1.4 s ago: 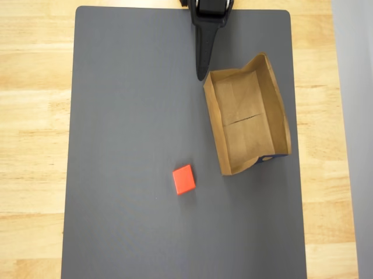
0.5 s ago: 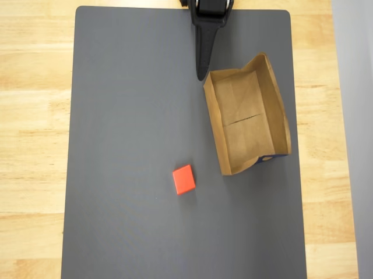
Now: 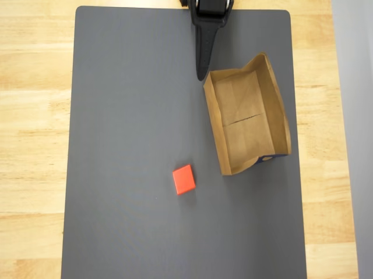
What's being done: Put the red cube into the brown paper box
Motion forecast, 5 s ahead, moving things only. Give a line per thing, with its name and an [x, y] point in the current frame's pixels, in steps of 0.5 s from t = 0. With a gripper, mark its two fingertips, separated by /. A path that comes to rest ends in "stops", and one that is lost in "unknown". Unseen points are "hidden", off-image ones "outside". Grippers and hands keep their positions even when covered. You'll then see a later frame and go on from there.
black robot gripper: [200, 80]/[200, 78] [200, 80]/[200, 78] [200, 80]/[200, 78] [200, 80]/[200, 78] [200, 80]/[200, 78] [200, 80]/[200, 78] [200, 86]/[199, 84] [186, 110]/[187, 103] [157, 147]/[161, 128] [168, 186]/[171, 153] [186, 201]/[183, 163]

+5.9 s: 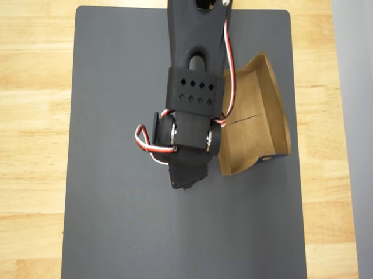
red cube: hidden [172, 173] [209, 134] [239, 108] [236, 134] [233, 155] stops
black robot gripper: [187, 189]/[182, 167] [177, 190]/[171, 161] [218, 149]/[205, 123] [247, 115]/[230, 94] [228, 112]/[219, 101] [213, 103]/[210, 102] [200, 81]/[199, 79] [195, 80]/[195, 78] stops

